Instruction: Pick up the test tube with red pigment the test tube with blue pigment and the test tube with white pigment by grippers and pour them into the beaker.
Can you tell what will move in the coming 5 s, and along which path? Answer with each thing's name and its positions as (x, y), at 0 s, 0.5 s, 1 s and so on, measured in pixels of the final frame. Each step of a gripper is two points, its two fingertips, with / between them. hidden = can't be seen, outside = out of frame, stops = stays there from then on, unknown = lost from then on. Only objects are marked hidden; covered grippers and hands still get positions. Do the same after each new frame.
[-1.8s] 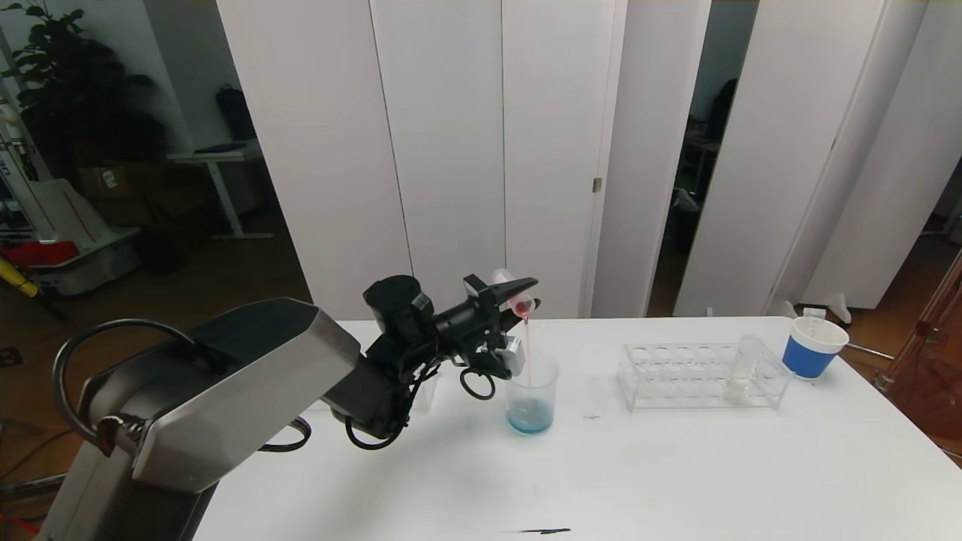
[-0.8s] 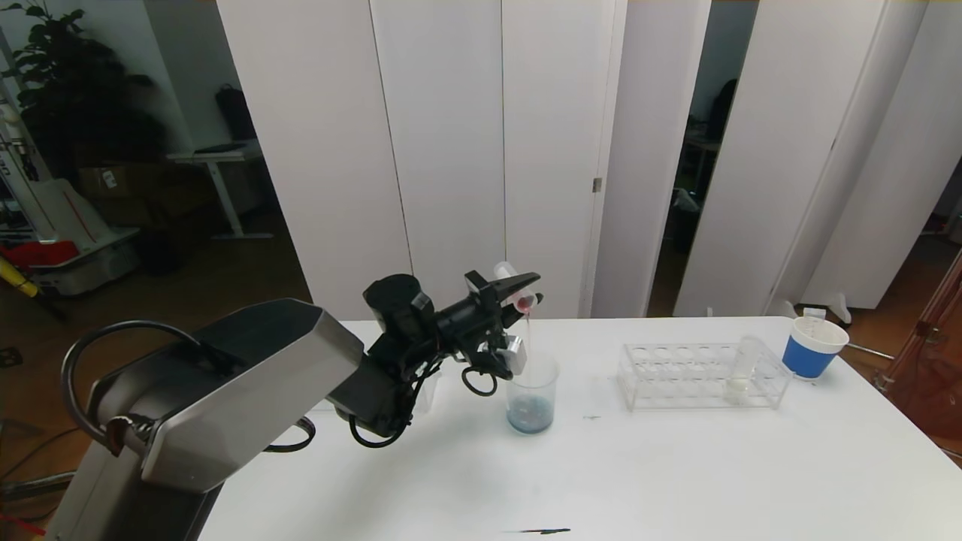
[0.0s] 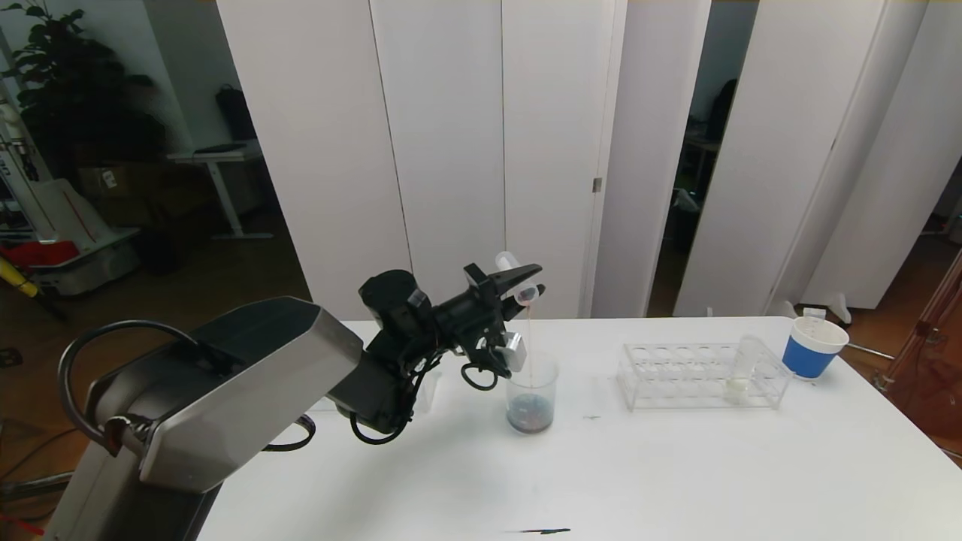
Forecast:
test tube with red pigment: (516, 280) (516, 277) (512, 277) (497, 280) (470, 278) (427, 276) (339, 271) (255, 276) (244, 311) (250, 336) (252, 345)
left gripper: (543, 267)/(544, 289) (543, 265)/(545, 286) (536, 260)/(540, 282) (511, 255)/(521, 277) (471, 260)/(488, 273) (420, 262)/(442, 269) (327, 258)/(354, 261) (241, 264)/(270, 265) (230, 300)/(258, 300) (236, 328)/(264, 328) (238, 339)/(267, 339)

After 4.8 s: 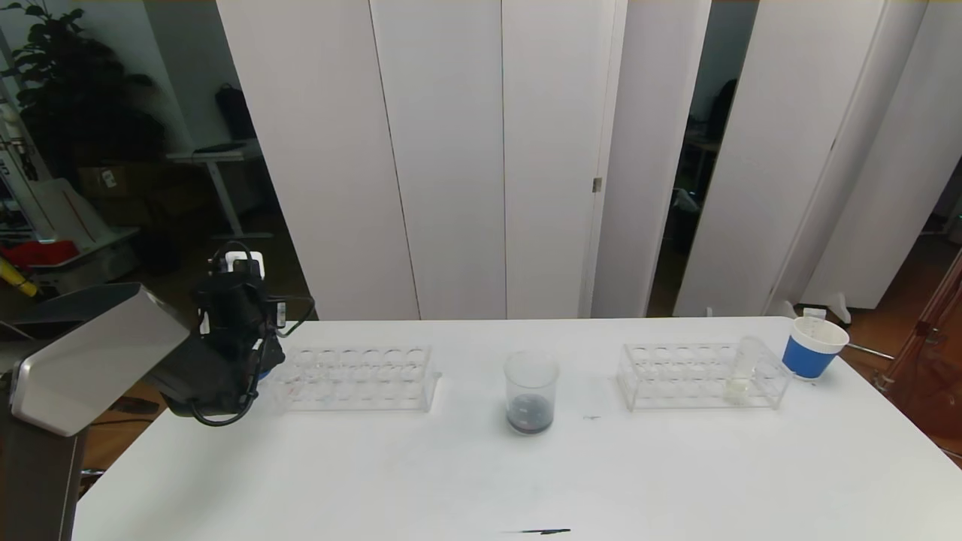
left gripper: (238, 337)/(266, 337) (238, 341)/(268, 341) (227, 343)/(281, 343) (210, 325)/(280, 325) (172, 281)/(257, 280) (95, 234)/(198, 222) outside outside outside outside outside

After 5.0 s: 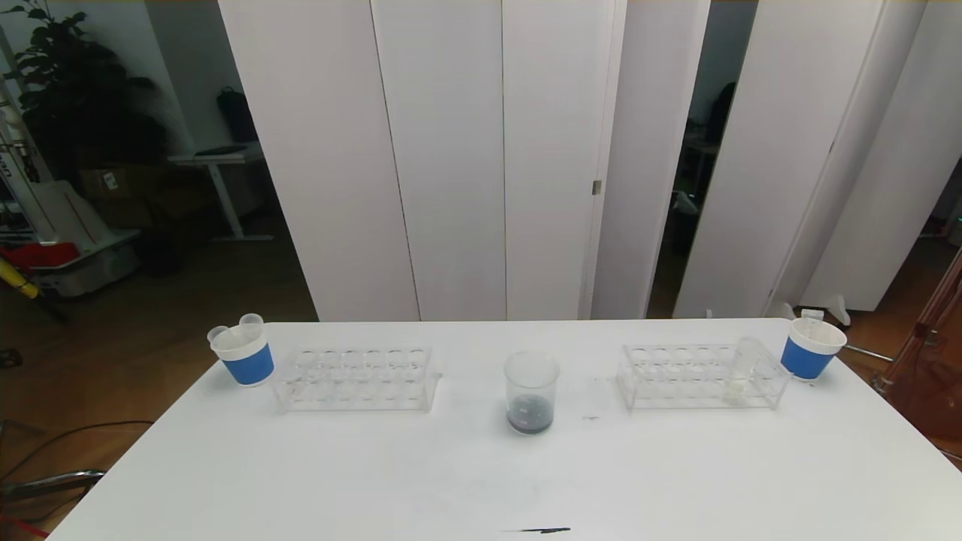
right gripper: outside outside outside outside outside (869, 270)/(956, 283) (813, 316)/(903, 318) (774, 364)/(857, 366) (739, 358)/(816, 359) (710, 348)/(782, 350) (701, 346)/(772, 348)

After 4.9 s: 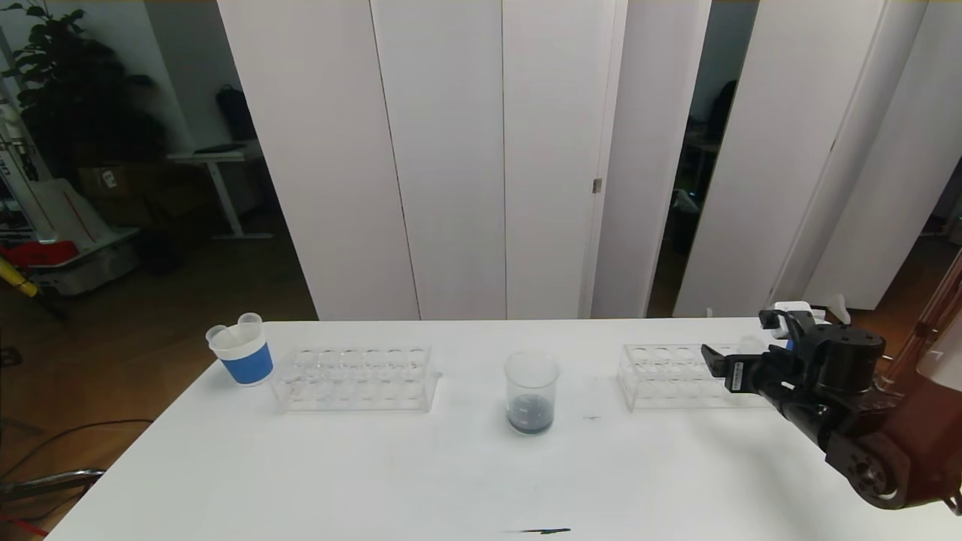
test tube with white pigment: (743, 370) (743, 370) (743, 370) (740, 368) (742, 363) (746, 330) (741, 271) (712, 192) (658, 169) (600, 211) (565, 234)
right gripper: (702, 346)/(773, 347) (695, 348)/(767, 350) (698, 350)/(763, 350) (720, 350)/(756, 351) (726, 343)/(757, 346) (729, 310)/(761, 314) (722, 252)/(756, 254) (691, 176)/(728, 177) (634, 156)/(664, 154) (574, 207)/(587, 190) (537, 238)/(546, 215)

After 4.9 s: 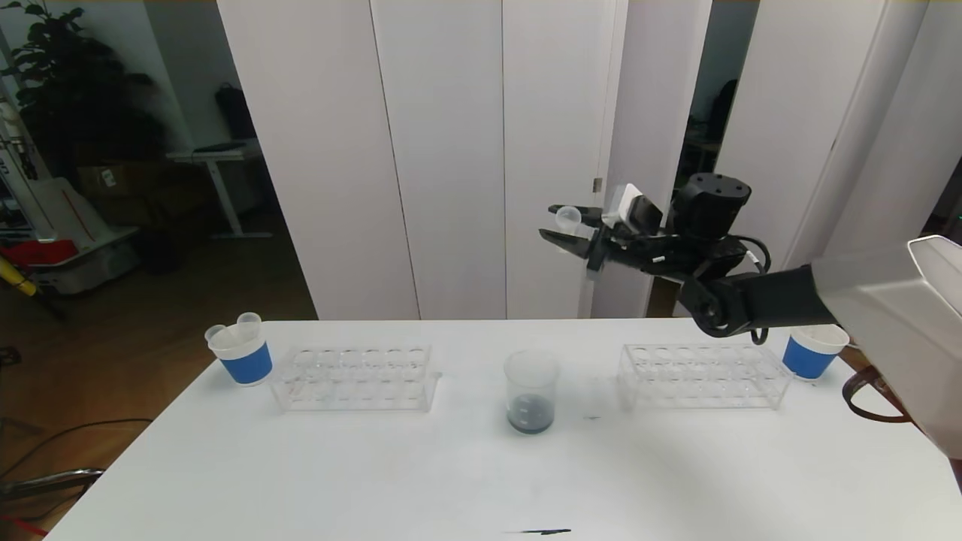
test tube with white pigment: (568, 228) (557, 251) (547, 272) (541, 285) (538, 289) (534, 293) (531, 296) (534, 293) stops
right gripper: (540, 231)/(549, 209) (531, 255)/(537, 231) (523, 277)/(527, 251) (519, 291)/(521, 268) (515, 298)/(516, 276) (511, 303)/(512, 280) (508, 306)/(508, 284) (511, 304)/(512, 282) stops

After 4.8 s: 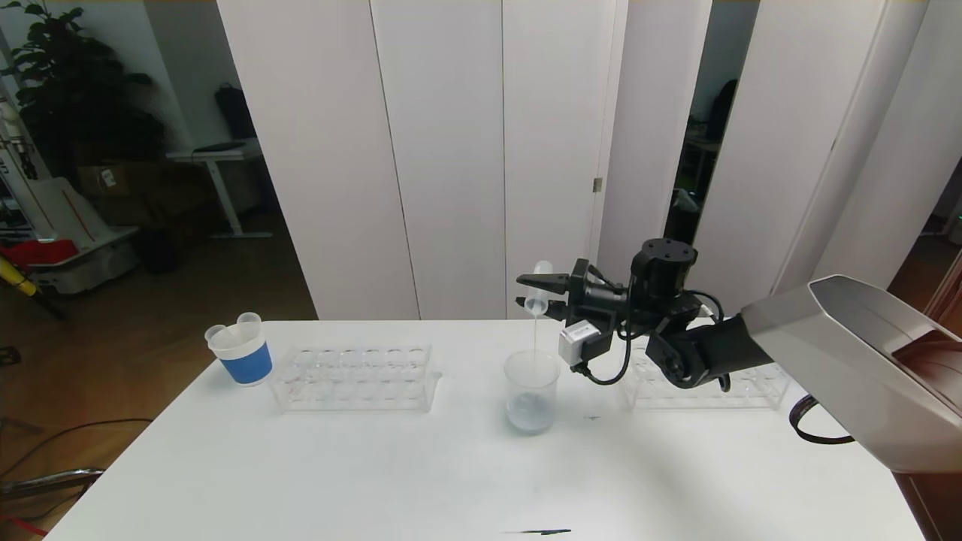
test tube with white pigment: (538, 290) (538, 289) (538, 287) (555, 255) (579, 229) (601, 236) (629, 248) (695, 230) (822, 213) (898, 238) (877, 274)
right gripper: (516, 301)/(516, 280) (516, 299)/(516, 278) (516, 298)/(516, 277) (534, 256)/(542, 228) (559, 225)/(578, 202) (584, 229)/(609, 221) (613, 235)/(643, 236) (679, 213)/(713, 216) (808, 193)/(844, 199) (884, 217)/(920, 224) (865, 254)/(899, 261)

